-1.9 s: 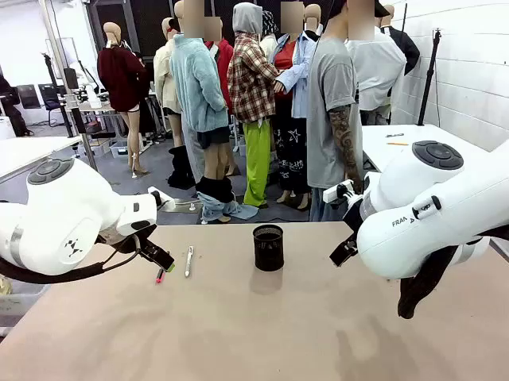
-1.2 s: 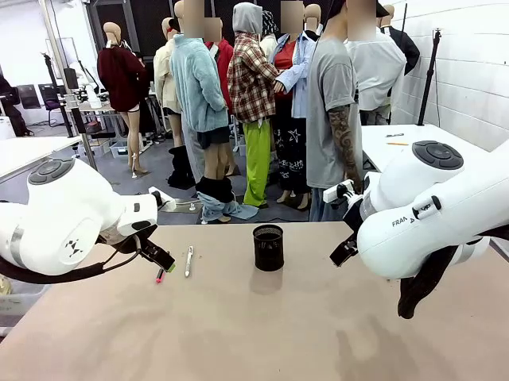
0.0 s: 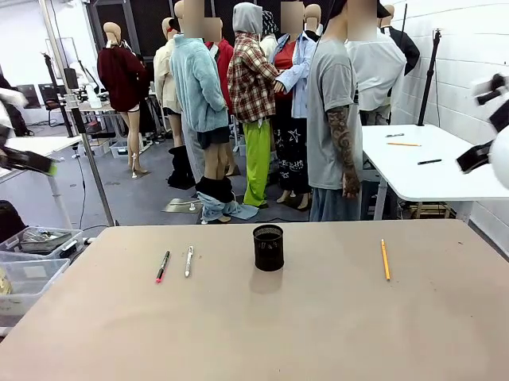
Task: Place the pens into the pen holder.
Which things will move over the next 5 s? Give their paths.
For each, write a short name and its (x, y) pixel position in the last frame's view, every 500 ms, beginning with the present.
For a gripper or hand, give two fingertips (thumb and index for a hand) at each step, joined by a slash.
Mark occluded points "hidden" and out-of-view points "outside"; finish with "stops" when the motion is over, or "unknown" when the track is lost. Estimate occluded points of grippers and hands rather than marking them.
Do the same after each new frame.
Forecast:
yellow-orange pencil with eraser: (385, 260) (385, 260) (385, 260) (385, 260) (385, 260) (385, 260) (385, 260) (385, 260) (385, 260) (386, 261) (357, 239)
orange pencil: (403, 144) (403, 144) (403, 144) hidden hidden hidden hidden (400, 109) stops
black and white pen: (394, 135) (394, 135) (397, 137) hidden hidden hidden hidden (392, 116) (391, 115) (391, 115) hidden
hand (tattooed arm) on the left: (359, 192)/(353, 198) (360, 191)/(354, 197) (351, 193)/(345, 198) (352, 192)/(346, 198) (353, 191)/(348, 198) (356, 186)/(351, 193) (359, 181)/(355, 187) (369, 160)/(364, 167) (398, 145)/(401, 154) (402, 143)/(407, 150) (394, 123)/(399, 128)
hand on the right: outside (397, 132)/(399, 136) (406, 139)/(403, 144) (402, 129)/(403, 135) (399, 120)/(402, 125) (399, 115)/(402, 120) (399, 111)/(401, 116) stops
robot's left gripper: (57, 173)/(19, 166) outside outside stops
robot's right gripper: (506, 156)/(460, 170) outside (494, 159)/(450, 179) (425, 219)/(392, 235) (416, 223)/(383, 234) (418, 234)/(383, 241) (410, 250)/(377, 254) (402, 260)/(369, 263) (393, 262)/(376, 262) (385, 262)/(383, 262) (358, 242)/(356, 242)

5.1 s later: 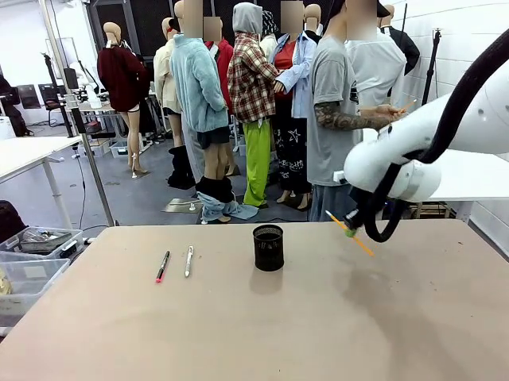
yellow-orange pencil with eraser: (350, 233) (308, 200) (284, 195) (270, 190) (257, 194) (254, 198) (254, 212) (258, 221) (258, 227) (259, 233) (259, 237)
hand (tattooed arm) on the left: (392, 118)/(397, 123) (374, 117)/(379, 123) outside outside outside outside outside outside outside outside (391, 114)/(396, 119)
hand on the right: (400, 109)/(404, 113) outside outside (404, 113)/(409, 117) (394, 117)/(397, 122) (394, 118)/(398, 124) (391, 129)/(394, 136) outside outside outside (383, 106)/(389, 111)
robot's right gripper: (348, 235)/(347, 236) (297, 196)/(296, 197) (285, 198)/(284, 198) (269, 193)/(268, 193) (256, 196)/(256, 197) (253, 200)/(253, 200) (252, 212)/(252, 212) (255, 220)/(255, 221) (261, 217)/(260, 220) (310, 209)/(306, 214) (404, 214)/(393, 219)

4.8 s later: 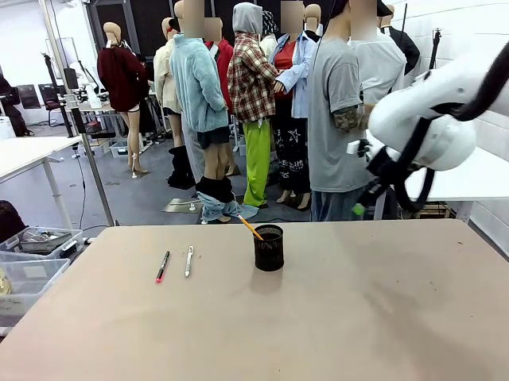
orange pencil: hidden (406, 114) (369, 117) (318, 110) (289, 116) (265, 121) (253, 123) (213, 132) (202, 136) (200, 139) (205, 142)
black pen with blue end: hidden hidden hidden (317, 112) (289, 118) (266, 123) (257, 128) (217, 136) (207, 141) (205, 144) (209, 147)
black and white pen: hidden hidden hidden (320, 112) (291, 119) (268, 125) (258, 129) (217, 137) (208, 142) (206, 145) (211, 148)
hand (tattooed arm) on the left: (382, 115)/(387, 121) (405, 113)/(410, 117) (372, 115)/(377, 121) (325, 104)/(324, 112) (294, 111)/(296, 118) (269, 116)/(273, 123) (260, 119)/(263, 126) (218, 126)/(220, 133) (208, 130)/(210, 137) (206, 133)/(208, 140) (212, 136)/(214, 144)
hand on the right: (377, 106)/(383, 111) (392, 106)/(398, 111) (355, 148)/(352, 158) (347, 156)/(349, 164) (343, 178)/(346, 186) (341, 200)/(345, 207) (339, 216)/(344, 223) (316, 217)/(321, 225) (312, 218)/(317, 226) (312, 218)/(317, 226) (317, 218)/(322, 226)
robot's left gripper: outside outside outside (58, 160)/(16, 158) (102, 163)/(64, 163) (107, 174)/(70, 175) (154, 215)/(123, 215) (168, 227)/(138, 227) (173, 248)/(144, 248) (173, 263)/(144, 262) (174, 264)/(147, 263)
robot's right gripper: (365, 208)/(357, 213) (470, 225)/(453, 230) (506, 233)/(484, 237) outside/(500, 241) outside/(492, 246) stops

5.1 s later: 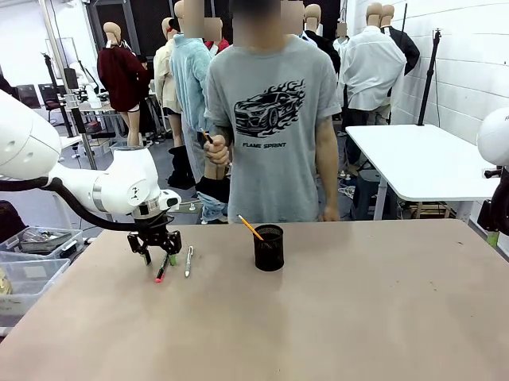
black and red marker: (162, 267) (161, 267) (159, 268) (175, 245) (169, 232) (128, 224) (133, 210) (171, 192) (201, 183) (233, 185) (253, 192)
orange pencil: (212, 144) (241, 138) (245, 136) (259, 179) (264, 225) (264, 242) stops
black pen with blue end: (216, 148) (246, 144) (249, 144) (261, 188) (266, 229) (270, 244) stops
black and white pen: (217, 149) (247, 147) (250, 146) (262, 189) (266, 231) (267, 246) stops
hand (tattooed arm) on the left: (219, 137)/(221, 144) (247, 135)/(254, 144) (252, 134)/(259, 143) (265, 181)/(271, 193) (270, 208)/(272, 217) (254, 185)/(244, 193) (237, 184)/(224, 192) (220, 206)/(212, 213) (209, 219)/(205, 226) (211, 219)/(207, 226) (222, 218)/(218, 226)
hand on the right: (323, 217)/(328, 225) (336, 221)/(340, 229) (343, 221)/(347, 229) (344, 219)/(349, 227) (343, 218)/(348, 226) (340, 218)/(344, 226) (328, 218)/(333, 226) (313, 218)/(318, 226) (302, 217)/(308, 225) (304, 217)/(310, 225) (312, 217)/(317, 225)
robot's left gripper: (172, 264)/(149, 263) (166, 263)/(155, 262) (164, 264)/(161, 263) (179, 251)/(176, 251) (185, 226)/(184, 226) (114, 219)/(115, 219) (157, 196)/(158, 196) (204, 179)/(204, 179) (204, 173)/(205, 173) (242, 180)/(243, 180) (257, 184)/(258, 184)

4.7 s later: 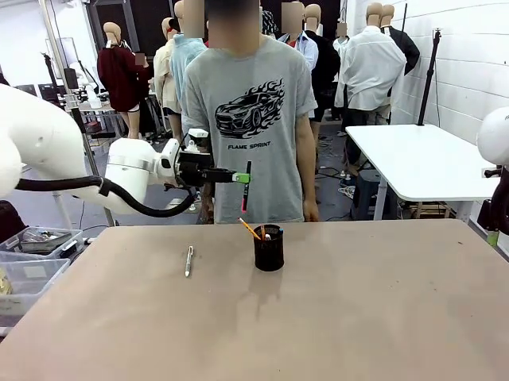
black and red marker: (247, 187) (258, 196) (270, 205) (273, 223) (271, 244) stops
hand (tattooed arm) on the left: (212, 218)/(208, 226) (229, 217)/(224, 226) (246, 217)/(241, 225) (254, 217)/(250, 225) stops
hand on the right: (305, 217)/(311, 225) (317, 218)/(322, 226) (328, 219)/(332, 227) (335, 220)/(340, 228) stops
robot's left gripper: (249, 180)/(250, 179) (263, 188)/(264, 187) (274, 198)/(275, 198) (277, 212)/(278, 212) (266, 202)/(270, 198) (215, 167)/(211, 164) (166, 193)/(154, 189) (159, 218)/(142, 215) (188, 233)/(172, 232) (197, 248)/(181, 247) (198, 254)/(182, 254)

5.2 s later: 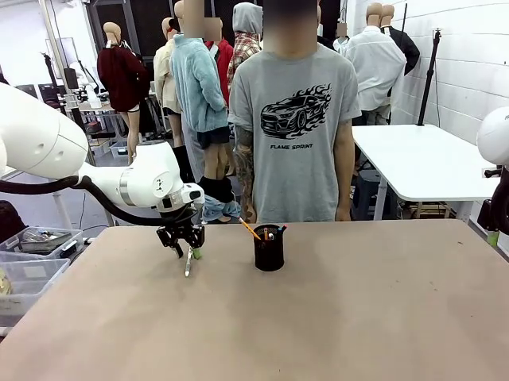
white and silver pen: (188, 261) (189, 261) (185, 264) (198, 225) (212, 187) (235, 181) (255, 186) (267, 199) (265, 213) (268, 234) (270, 244)
hand (tattooed arm) on the left: (255, 217)/(251, 225) (256, 217)/(251, 225) (255, 217)/(251, 225) (254, 217)/(250, 225) (254, 217)/(249, 225) (251, 217)/(247, 225) (245, 217)/(240, 225) (237, 217)/(232, 225) (234, 218)/(230, 225) stops
hand on the right: (336, 221)/(340, 229) (336, 221)/(341, 229) (336, 221)/(340, 229) (335, 220)/(340, 228) (334, 220)/(339, 228) (333, 220)/(338, 228) (326, 220)/(331, 228) (318, 220)/(323, 228) (315, 220)/(320, 228) stops
robot's left gripper: (197, 257)/(182, 257) (195, 258)/(187, 258) (191, 260)/(188, 259) (202, 238)/(200, 238) (218, 180)/(217, 180) (236, 177)/(237, 177) (259, 174)/(260, 174) (271, 192)/(272, 191) (269, 208)/(270, 207) (266, 206)/(269, 202) (251, 192)/(254, 186)

